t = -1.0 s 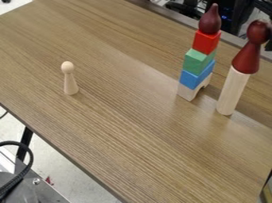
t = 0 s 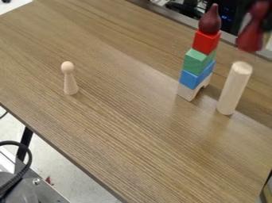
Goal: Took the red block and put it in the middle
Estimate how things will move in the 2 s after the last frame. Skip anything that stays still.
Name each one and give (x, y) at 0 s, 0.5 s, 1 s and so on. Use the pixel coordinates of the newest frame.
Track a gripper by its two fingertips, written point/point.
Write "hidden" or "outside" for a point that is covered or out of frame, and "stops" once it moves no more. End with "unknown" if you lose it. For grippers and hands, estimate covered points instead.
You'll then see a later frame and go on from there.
dark red wooden peg figure: (253, 28) hidden hidden hidden (253, 114)
black robot gripper: (250, 8)/(270, 18) outside outside outside (242, 98)/(264, 120)

